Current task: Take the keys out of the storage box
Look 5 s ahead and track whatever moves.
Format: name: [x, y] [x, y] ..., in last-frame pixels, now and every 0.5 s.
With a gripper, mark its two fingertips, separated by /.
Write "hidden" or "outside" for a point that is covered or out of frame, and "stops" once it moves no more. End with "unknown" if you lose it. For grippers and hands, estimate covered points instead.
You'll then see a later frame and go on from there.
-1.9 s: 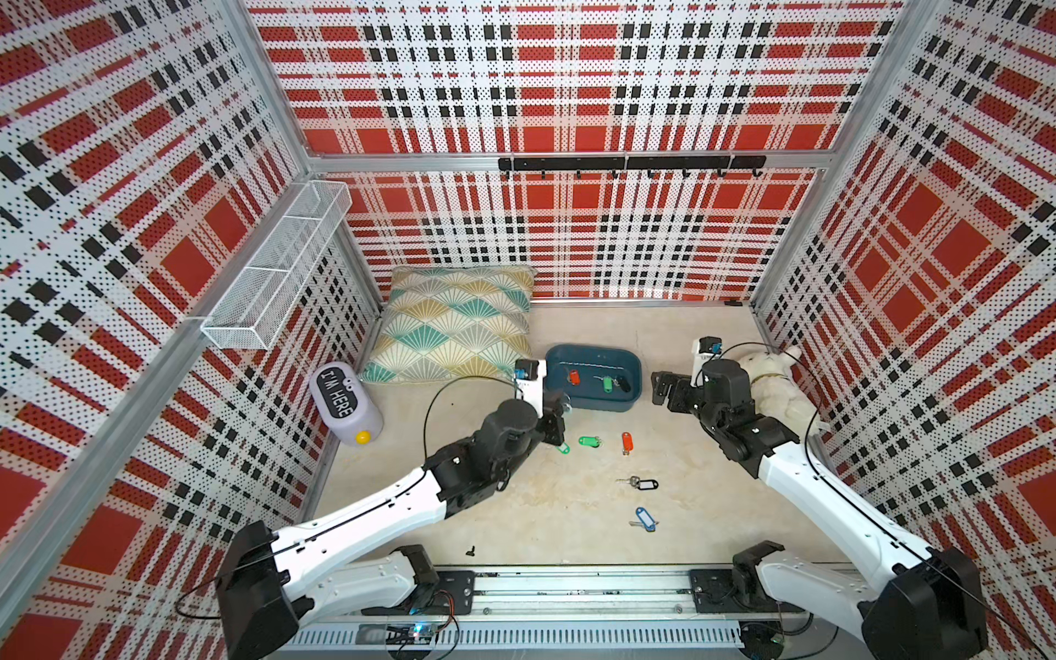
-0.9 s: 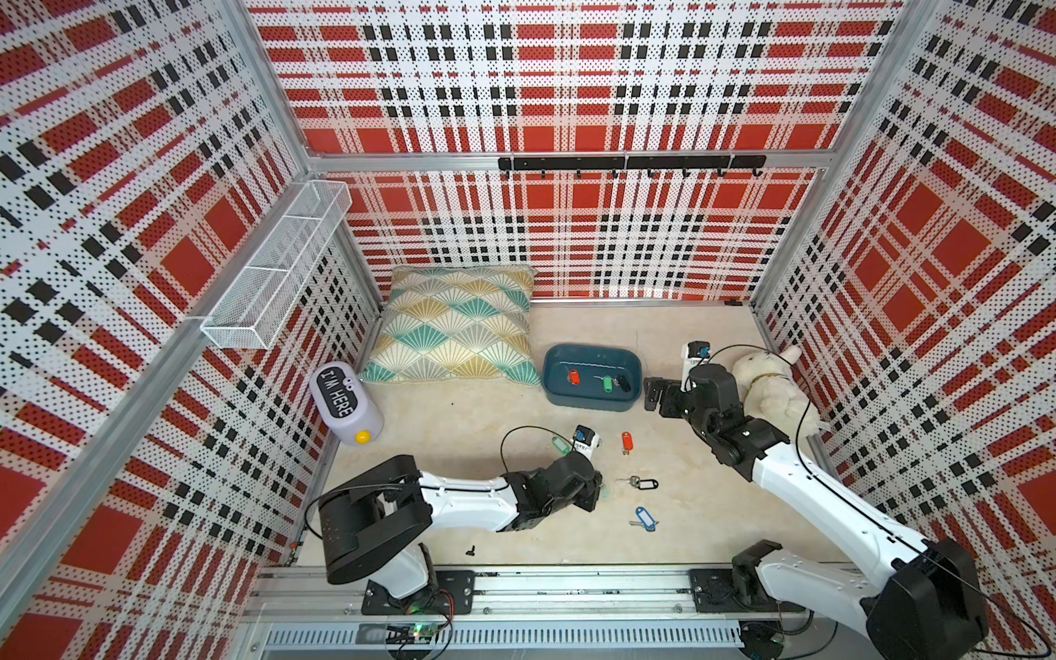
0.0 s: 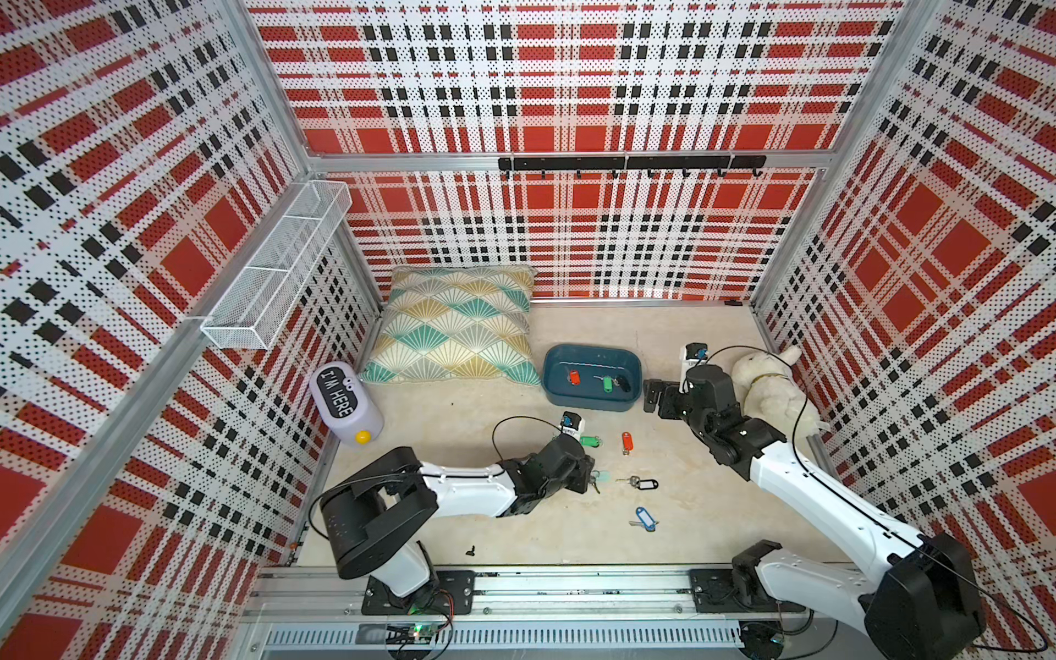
key with black tag: [624, 381] hidden hidden hidden hidden hidden [625, 380] [601, 361] [587, 396] [592, 479] [605, 515]
robot's left gripper: [578, 458]/[592, 462] [531, 389]/[569, 389] [507, 366]/[541, 363] [502, 362]/[535, 361] [502, 362]/[534, 361] [501, 362]/[533, 361] [501, 363]/[533, 361] [507, 363]/[539, 363] [511, 361]/[543, 361] [510, 359]/[541, 354] [526, 367]/[558, 363]
robot's right gripper: [644, 384]/[685, 386] [609, 381]/[648, 379] [584, 372]/[615, 370] [601, 371]/[620, 372] [606, 377]/[619, 378] [612, 375]/[614, 375] [611, 367]/[613, 367] [605, 352]/[607, 352] [586, 386]/[588, 386] [593, 499]/[594, 498] [610, 516]/[611, 514]

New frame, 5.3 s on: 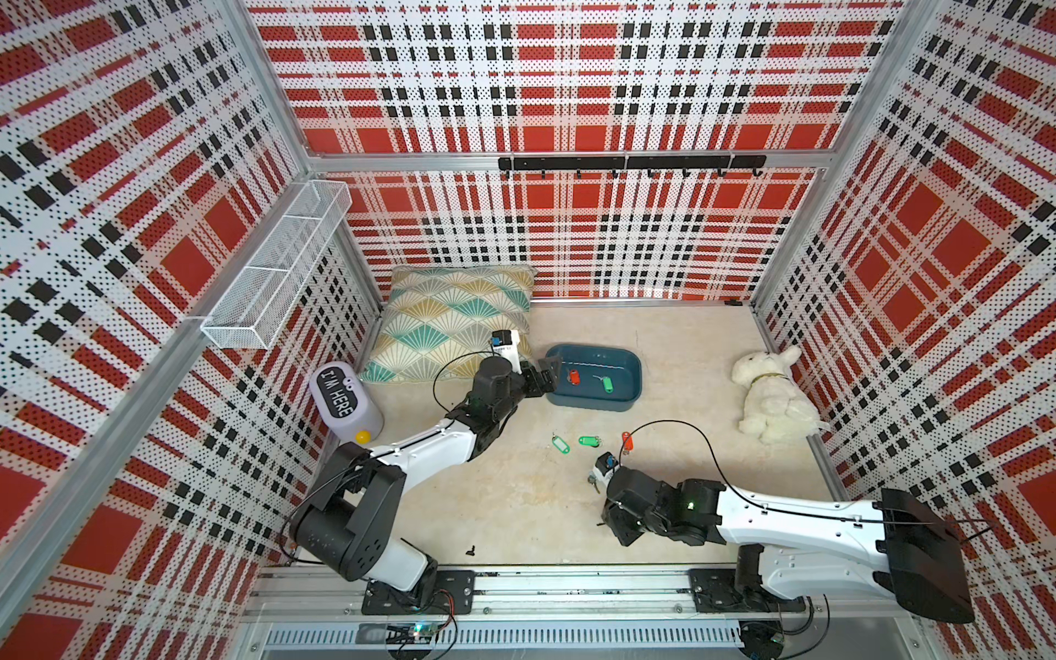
key with green tag: [606, 383] [606, 383] [606, 383] [606, 383] [606, 383] hidden hidden [617, 396] hidden hidden [627, 389]
robot's left gripper: [529, 365]/[561, 360] [534, 362]/[569, 360] [522, 353]/[557, 352] [560, 340]/[590, 346] [532, 346]/[567, 349] [503, 343]/[541, 343] [491, 349]/[529, 348] stops
robot's right gripper: [603, 519]/[615, 511] [611, 430]/[654, 421] [607, 381]/[641, 380] [623, 381]/[644, 382] [628, 379]/[652, 379] [562, 400]/[581, 380] [563, 405]/[572, 392] [568, 390]/[570, 388] [567, 373]/[568, 371] [573, 343]/[574, 343] [572, 374]/[573, 372]

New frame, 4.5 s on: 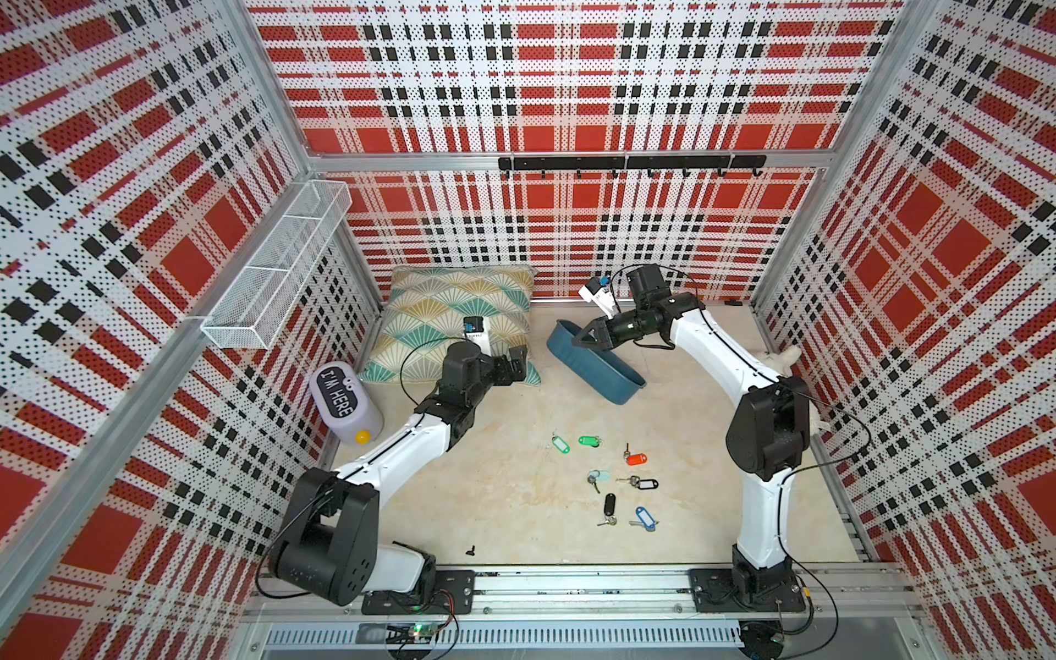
teal storage box: [596, 361] [601, 382] stops
robot's left gripper: [487, 350]/[525, 348] [487, 350]/[524, 348] [498, 348]/[532, 345] [540, 340]/[572, 339] [547, 353]/[578, 352] [554, 368]/[585, 367] [553, 367]/[583, 365] [555, 378]/[585, 374] [537, 373]/[568, 368] [528, 358]/[559, 353] [518, 356]/[549, 351]
robot's right gripper: [573, 343]/[574, 342] [572, 378]/[573, 376] [578, 403]/[588, 390] [625, 389]/[653, 390] [626, 391]/[653, 398] [628, 377]/[652, 383] [626, 366]/[649, 370] [624, 360]/[647, 364] [637, 356]/[664, 358] [614, 372]/[636, 372] [610, 371]/[627, 371]

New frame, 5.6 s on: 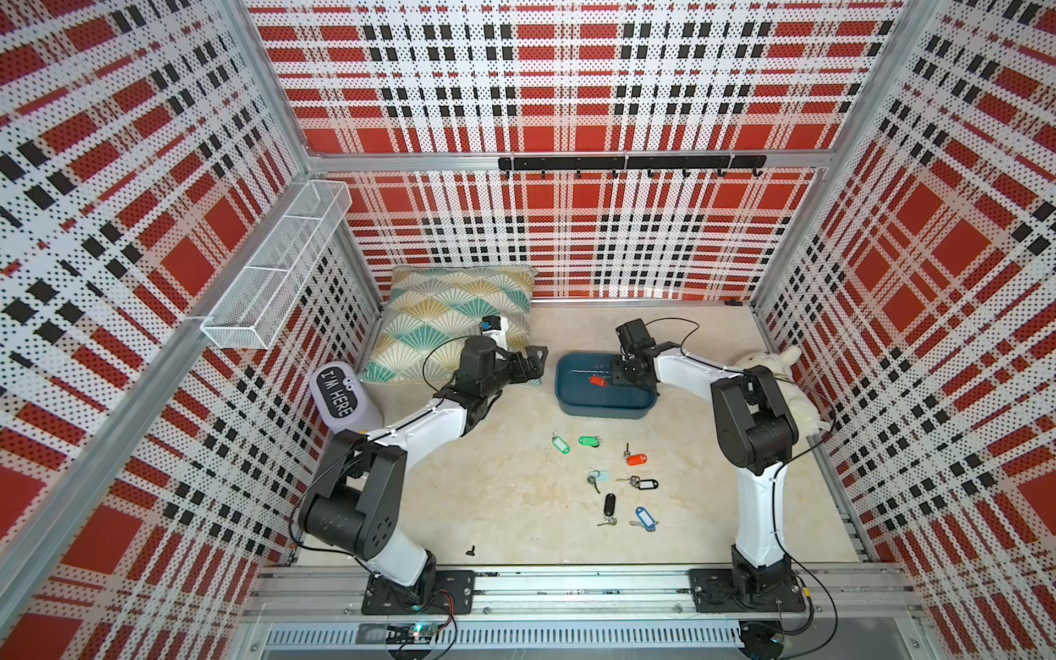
key with green tag: hidden hidden hidden hidden hidden hidden [559, 507] [561, 496] [560, 487] stops
robot's left gripper: [515, 356]/[546, 351] [513, 355]/[544, 350] [512, 355]/[543, 350] [512, 355]/[543, 349] [517, 355]/[547, 352] [529, 361]/[556, 361] [504, 369]/[533, 362] [500, 376]/[530, 367] [501, 376]/[531, 367] [514, 363]/[548, 358] [573, 355]/[611, 355]
robot's right gripper: [615, 376]/[629, 376] [617, 375]/[625, 376] [620, 375]/[622, 375] [619, 365]/[621, 365] [614, 359]/[616, 359] [564, 404]/[565, 403] [563, 498]/[564, 497] [558, 485]/[559, 483] [557, 476]/[560, 473] [557, 459]/[583, 435] [663, 396]/[710, 399]

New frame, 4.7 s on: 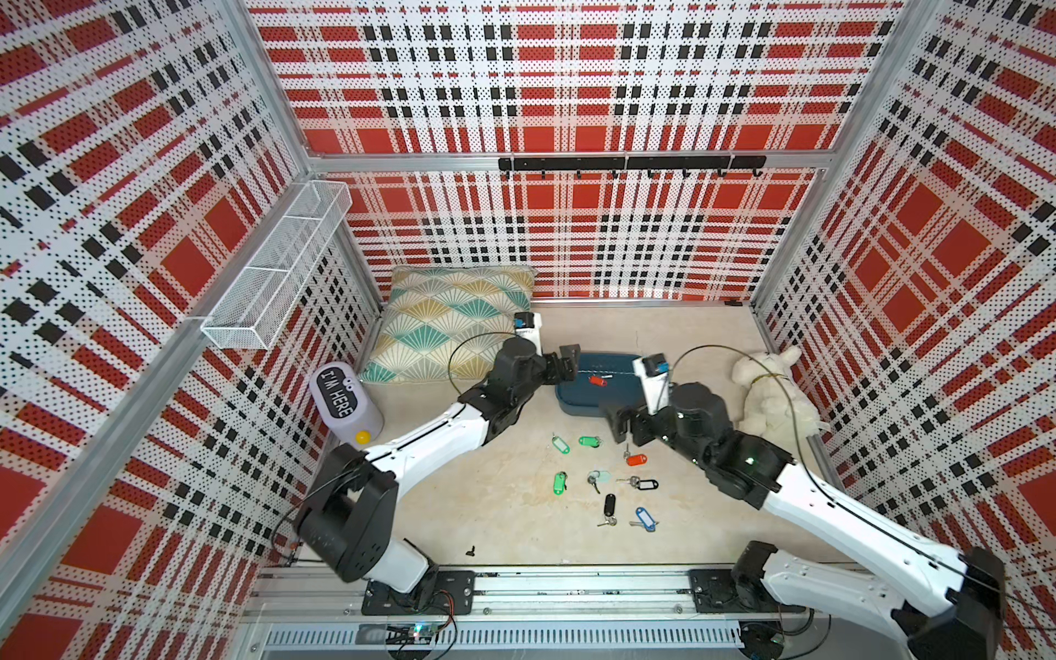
robot's left gripper: [541, 350]/[579, 348] [581, 361]/[612, 362] [583, 367]/[604, 368] [587, 374]/[600, 375] [596, 371]/[597, 372] [591, 371]/[604, 373] [591, 373]/[602, 374] [598, 374]/[598, 374] [597, 353]/[598, 353] [592, 364]/[610, 366] [590, 375]/[607, 377]
robot's right gripper: [600, 406]/[639, 389] [682, 393]/[729, 402] stops

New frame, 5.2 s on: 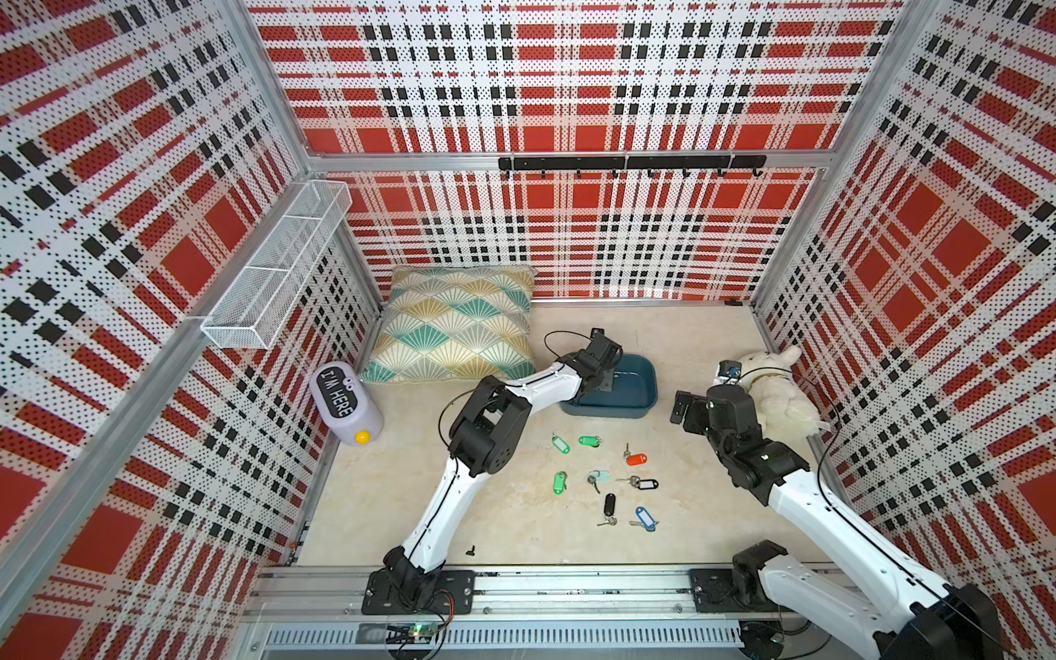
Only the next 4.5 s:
robot's left gripper: [595, 375]/[602, 376] [596, 373]/[597, 373] [598, 346]/[602, 346] [589, 369]/[606, 370] [588, 372]/[601, 374] [596, 372]/[596, 372] [592, 362]/[592, 362] [590, 352]/[605, 353] [587, 374]/[606, 377] [588, 368]/[593, 369]

